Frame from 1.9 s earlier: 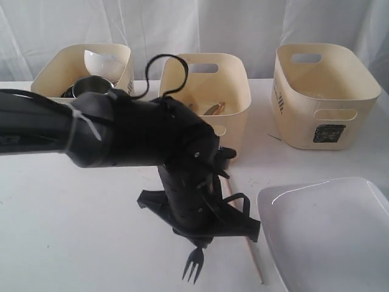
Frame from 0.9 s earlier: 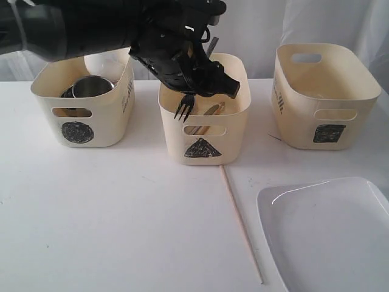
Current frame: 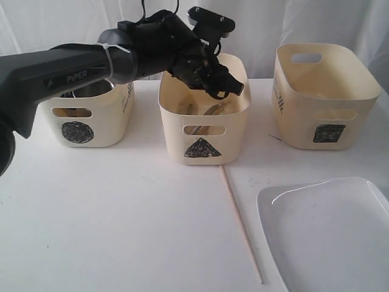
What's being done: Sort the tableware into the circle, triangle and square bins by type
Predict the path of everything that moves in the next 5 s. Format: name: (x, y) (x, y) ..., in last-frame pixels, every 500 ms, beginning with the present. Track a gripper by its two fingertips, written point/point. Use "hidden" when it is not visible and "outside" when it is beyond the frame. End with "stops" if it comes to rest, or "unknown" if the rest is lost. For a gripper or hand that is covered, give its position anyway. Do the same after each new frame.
robot's left gripper: (204, 77)/(227, 83) (209, 72)/(237, 82) (189, 56)/(218, 66) (194, 72)/(224, 82) (198, 75)/(228, 84) (208, 117)/(238, 127) (227, 165)/(259, 169) (218, 201)/(257, 201) (219, 209)/(255, 204) (219, 218)/(254, 211) (216, 222)/(250, 215)

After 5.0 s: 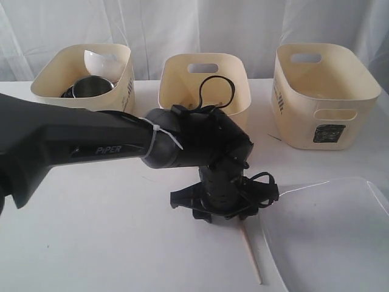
wooden chopstick: (241, 223) (199, 236) (196, 236) (197, 235) (202, 234) (208, 232) (220, 220) (218, 127) (215, 61) (213, 74) (211, 103)
robot's left gripper: (216, 222)/(250, 215) (183, 239)/(219, 235) (186, 235)/(223, 232) (187, 239)/(224, 236) (205, 242)/(219, 240) (201, 237)/(209, 237) (227, 234)/(238, 236) (218, 138)/(228, 140) (216, 61)/(224, 62) (214, 74)/(221, 75) (205, 64)/(229, 68)

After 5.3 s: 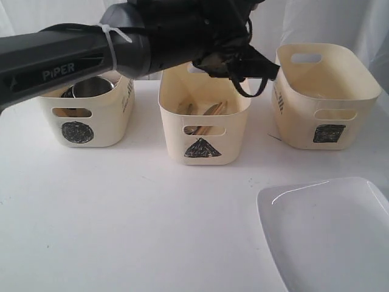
robot's left gripper: (220, 63)/(248, 68) (221, 127)/(253, 136) (193, 167)/(225, 178) (180, 194)/(213, 205) (199, 152)/(234, 156) (95, 173)/(125, 174) (4, 175)/(32, 168) outside outside outside outside

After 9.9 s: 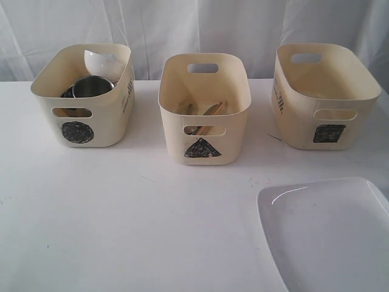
white square plate: (336, 240) (336, 240) (336, 240) (336, 240) (336, 240) (336, 240) (336, 240) (336, 240) (336, 240) (335, 240) (328, 237)

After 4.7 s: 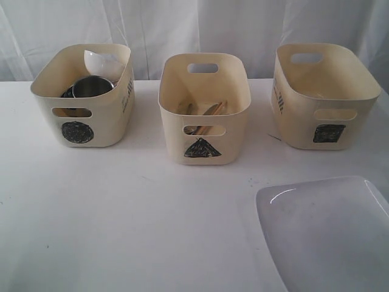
white square plate: (333, 239) (325, 236) (318, 231) (313, 226) (309, 220) (310, 208) (314, 198) (312, 183) (324, 141) (353, 86) (379, 32)
robot's right gripper: outside outside outside outside (388, 225)/outside outside outside outside outside outside outside

